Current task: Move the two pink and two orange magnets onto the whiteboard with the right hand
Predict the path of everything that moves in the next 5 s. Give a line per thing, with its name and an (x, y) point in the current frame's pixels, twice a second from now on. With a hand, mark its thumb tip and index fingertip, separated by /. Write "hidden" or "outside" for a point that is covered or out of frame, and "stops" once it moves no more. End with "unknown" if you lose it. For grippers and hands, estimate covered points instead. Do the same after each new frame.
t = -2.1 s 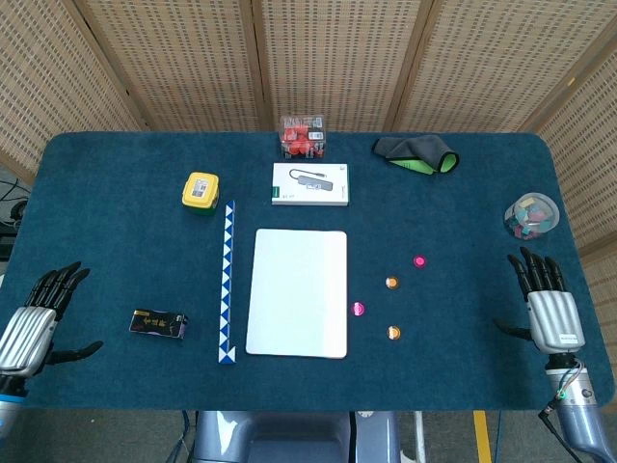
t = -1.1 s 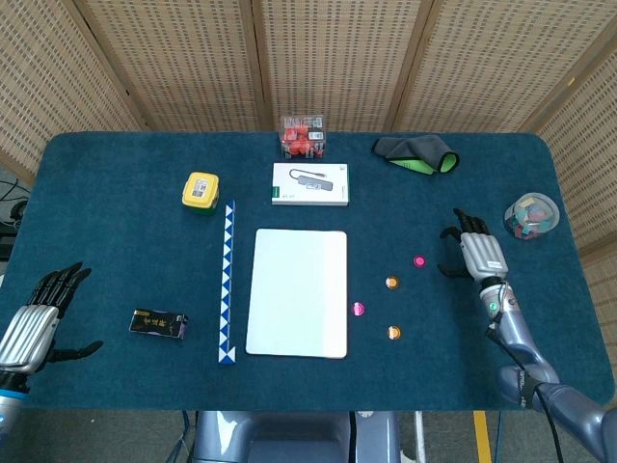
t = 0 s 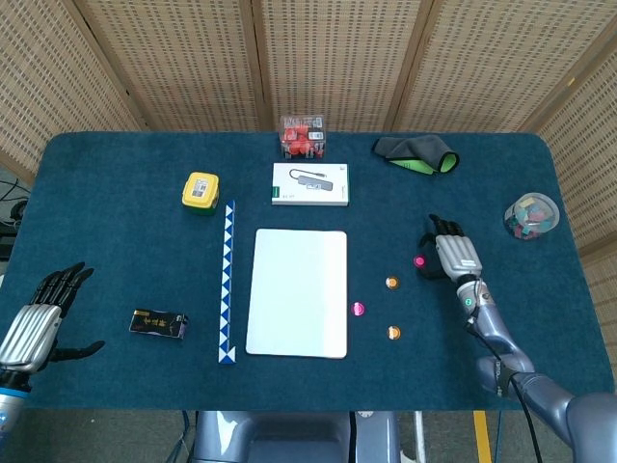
pink round magnet: (419, 261) (419, 261) (419, 261) (395, 257) (337, 248) (304, 263) (294, 277) stops
right robot hand: (419, 268)/(419, 246) (417, 269)/(418, 250) (417, 268)/(419, 253) (395, 264)/(397, 250) (338, 256)/(337, 240) (306, 271)/(304, 257) (310, 283)/(304, 261) (347, 282)/(336, 249) (392, 290)/(388, 268) (392, 290)/(390, 273) (391, 290)/(389, 275)

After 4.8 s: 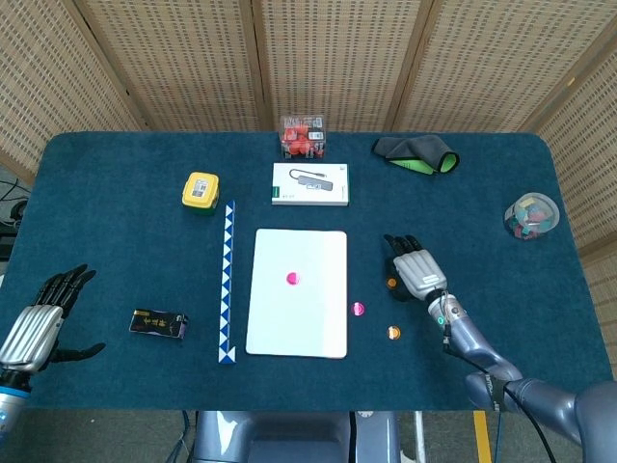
orange round magnet: (391, 283) (391, 283) (389, 284) (354, 276) (325, 279) stops
right robot hand: (391, 290)/(389, 275) (391, 290)/(389, 276) (389, 290)/(388, 276) (356, 283)/(352, 268) (325, 288)/(320, 267) (339, 298)/(329, 264) (372, 310)/(368, 286) (362, 318)/(358, 296) (361, 318)/(356, 300) stops

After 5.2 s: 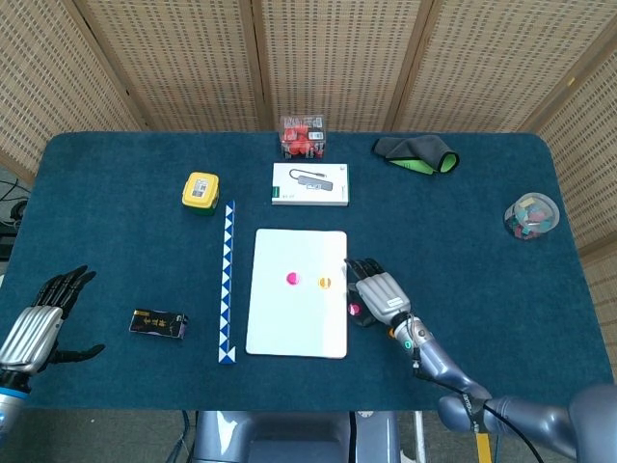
pink round magnet: (354, 309) (312, 300) (290, 299) (285, 299) stops
orange round magnet: (393, 333) hidden (393, 333) hidden hidden (393, 333) (393, 333) (393, 333) (393, 333) (385, 327) (372, 316)
right robot hand: (355, 317)/(351, 301) (311, 309)/(309, 292) (289, 308)/(287, 293) (307, 307)/(302, 285) (340, 306)/(329, 274) (383, 329)/(374, 296) (390, 337)/(385, 312) (392, 341)/(389, 321) (392, 341)/(389, 325) (385, 335)/(382, 319) (373, 325)/(369, 309)

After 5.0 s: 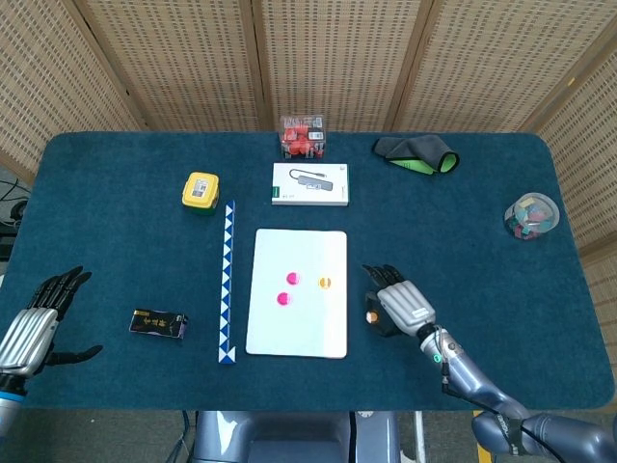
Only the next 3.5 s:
orange round magnet: (372, 316) (335, 312) (319, 308) stops
right robot hand: (373, 325)/(369, 309) (334, 320)/(332, 304) (319, 316)/(317, 300) (318, 313)/(316, 297) (319, 313)/(316, 297) (315, 315)/(305, 285) (331, 294)/(319, 256) (449, 284)/(451, 218)

